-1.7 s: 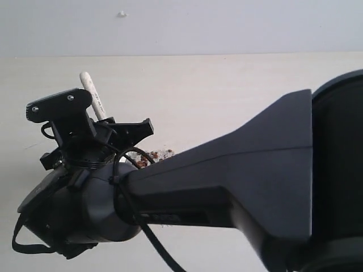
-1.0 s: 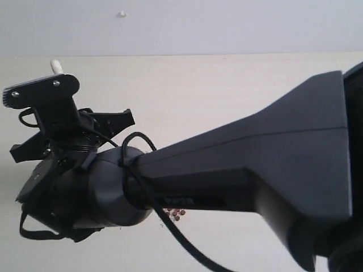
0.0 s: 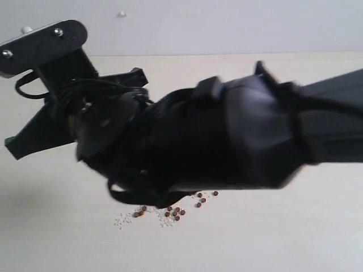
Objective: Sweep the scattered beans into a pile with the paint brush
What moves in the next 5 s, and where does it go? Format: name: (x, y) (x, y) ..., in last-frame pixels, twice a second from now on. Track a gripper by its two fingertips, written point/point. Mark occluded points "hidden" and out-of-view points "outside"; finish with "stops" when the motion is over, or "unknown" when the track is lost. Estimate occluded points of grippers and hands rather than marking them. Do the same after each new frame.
wooden paint brush: (77, 116) (72, 195) (95, 199) (126, 184) (141, 162) (138, 168) (151, 201) (173, 188) (160, 148) (183, 128) (248, 96)
brown beans and white grains: (167, 184) hidden hidden hidden (172, 181) (171, 180) (170, 178) (168, 176) (167, 171) stops
robot's right gripper: (58, 98)/(68, 93) (6, 227)/(9, 210) (94, 186)/(100, 176) (97, 184)/(103, 176) (129, 131)/(134, 125) (111, 125)/(116, 119) (145, 208)/(144, 199) (151, 172)/(151, 165) (137, 134)/(137, 129) (139, 116)/(139, 112) (248, 63)/(256, 61)

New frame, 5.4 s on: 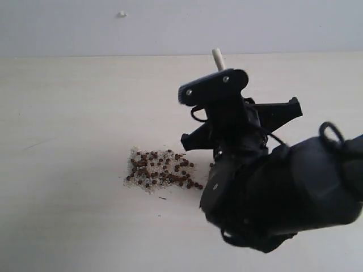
wooden paint brush: (241, 128) (197, 140) (178, 130) (192, 137) (189, 156) (166, 148) (179, 116) (175, 125) (161, 128) (154, 128) (159, 121)
brown beans and white grains: (167, 171) (160, 171) (155, 172) (155, 172) (155, 172) hidden hidden (151, 173) (151, 173) (151, 173) hidden
robot's right gripper: (229, 102)/(238, 99) (184, 117)/(191, 114) (162, 100)/(170, 98) (191, 117)/(198, 114) (171, 130)/(178, 127) (151, 122)/(159, 120) (166, 90)/(173, 88) (166, 104)/(173, 101) (153, 112)/(160, 108) (130, 120)/(136, 116) (146, 82)/(153, 77)

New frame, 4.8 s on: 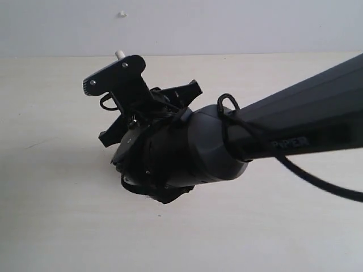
wooden paint brush: (156, 125) (166, 115) (152, 119) (136, 123) (141, 121) (186, 119) (244, 119) (236, 123) (223, 165) (233, 185) (252, 185)
robot's right gripper: (144, 99)/(151, 95) (156, 84)/(162, 79) (135, 100)/(140, 96) (115, 111)/(121, 106) (126, 90)/(132, 85) (168, 82)/(173, 77) (221, 97)/(227, 94) (218, 95)/(225, 96) (211, 140)/(217, 142) (218, 151)/(224, 154) (230, 153)/(241, 156)

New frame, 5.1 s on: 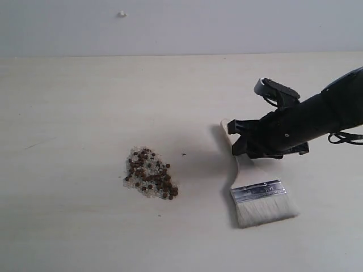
robot's right gripper: (231, 152)/(245, 156) (278, 93)/(278, 93) (316, 81)/(316, 81) outside outside outside stops

